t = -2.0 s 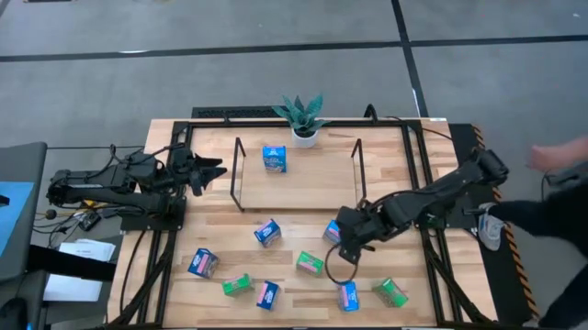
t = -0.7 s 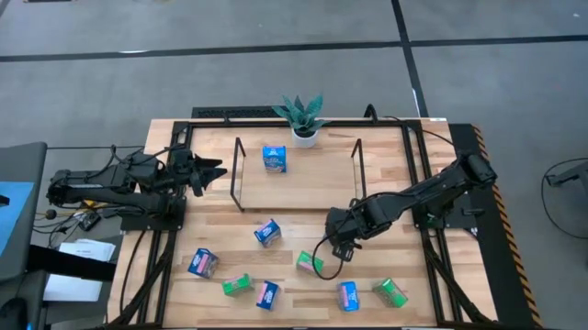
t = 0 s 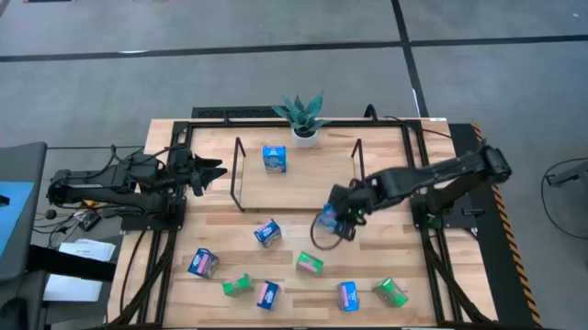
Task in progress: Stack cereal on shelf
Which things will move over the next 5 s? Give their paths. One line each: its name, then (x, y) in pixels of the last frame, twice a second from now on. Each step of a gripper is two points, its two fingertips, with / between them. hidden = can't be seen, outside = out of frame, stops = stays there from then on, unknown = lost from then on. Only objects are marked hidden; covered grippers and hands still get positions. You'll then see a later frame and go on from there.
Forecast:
light blue cereal box: (331, 218) (309, 182) (292, 180) (275, 177) stops
robot's right gripper: (334, 220)/(337, 212) (312, 184)/(314, 176) (280, 180)/(280, 171) (282, 183)/(281, 175) (281, 182)/(281, 172) (280, 180)/(281, 170) (278, 178)/(279, 165) (276, 175)/(278, 162) (281, 171)/(282, 158) (327, 196)/(327, 181) (355, 244)/(361, 233)

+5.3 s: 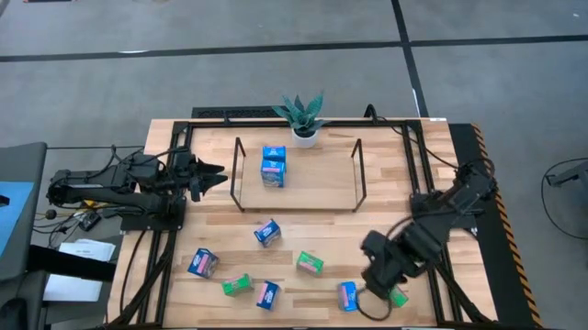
green cereal box: (390, 293) (390, 293) (390, 293) (390, 293) hidden hidden hidden (339, 201) (314, 169) (308, 162) (308, 162)
robot's right gripper: (383, 278)/(394, 262) (395, 294)/(411, 277) (391, 299)/(405, 283) (385, 304)/(398, 288) (386, 301)/(396, 288) (382, 291)/(386, 283) (379, 245)/(382, 238) (345, 200)/(347, 193) (315, 167)/(315, 160) (312, 161)/(311, 154) (311, 163)/(310, 156)

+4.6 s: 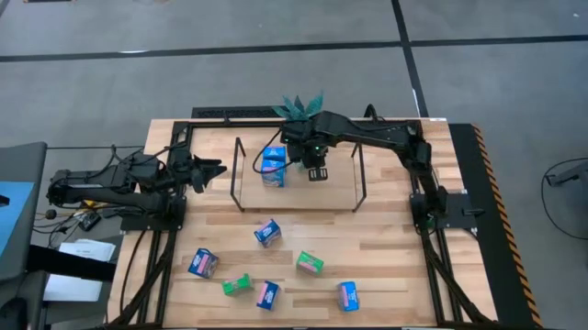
robot's right gripper: (312, 162)/(311, 155) (311, 163)/(310, 155) (308, 165)/(306, 152) (304, 161)/(303, 147) (306, 164)/(303, 146) (273, 207)/(263, 189) (271, 237)/(259, 223) stops

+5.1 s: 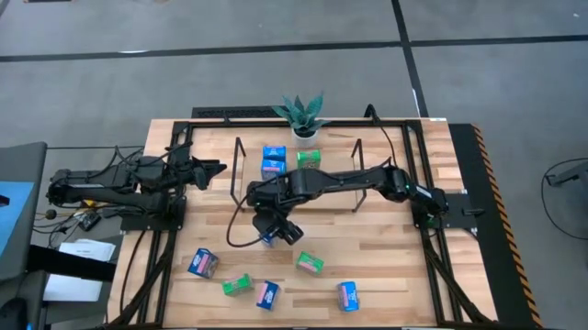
dark blue cereal box: (267, 233) (267, 233) (269, 232) (273, 217) (294, 180) (331, 140) (339, 140) (338, 149) (337, 155) stops
robot's right gripper: (272, 238)/(260, 224) (274, 237)/(263, 224) (272, 233)/(264, 224) (275, 224)/(270, 218) (297, 171)/(294, 162) (335, 133)/(336, 125) (339, 138)/(340, 131) (337, 155)/(337, 148) stops

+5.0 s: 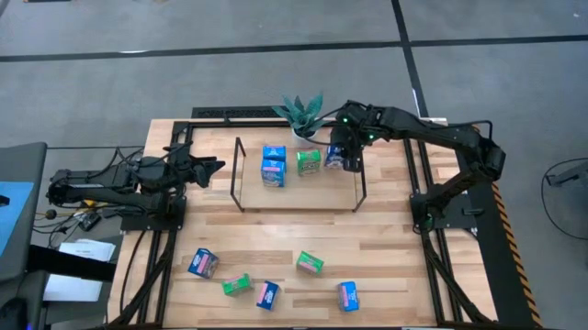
robot's left gripper: (217, 157)/(224, 162) (217, 157)/(225, 162) (217, 157)/(225, 162) (217, 157)/(225, 162) (226, 192)/(226, 197) (226, 210)/(221, 217) (231, 199)/(224, 213) (225, 199)/(217, 215) (222, 205)/(214, 223) stops
robot's right gripper: (336, 155)/(336, 147) (334, 159)/(334, 151) (335, 159)/(335, 145) (336, 152)/(337, 136) (339, 139)/(341, 121) (353, 187)/(353, 169) (369, 226)/(374, 208) (354, 281)/(365, 267) (344, 297)/(358, 287) stops

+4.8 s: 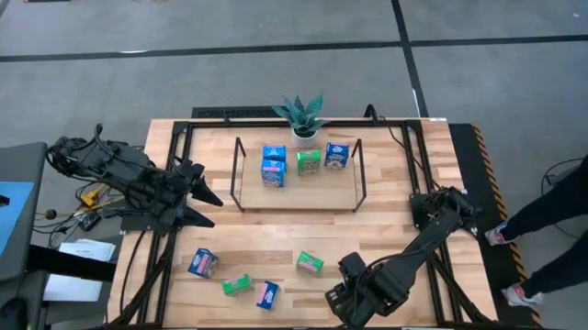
robot's left gripper: (222, 205)/(214, 224) (222, 205)/(214, 224) (221, 205)/(214, 224) (222, 203)/(215, 222) (222, 201)/(215, 221) (222, 201)/(215, 221) (222, 201)/(215, 221) (222, 200)/(215, 221) (222, 200)/(215, 221) (223, 195)/(218, 216) (224, 185)/(223, 204)
robot's right gripper: (341, 293)/(358, 284) (337, 300)/(353, 292) (338, 298)/(355, 291) (341, 294)/(358, 287) (340, 295)/(357, 288) (337, 299)/(354, 292) (337, 299)/(353, 294) (339, 297)/(348, 293) (341, 276)/(349, 269) (328, 230)/(334, 222) (295, 198)/(297, 187)

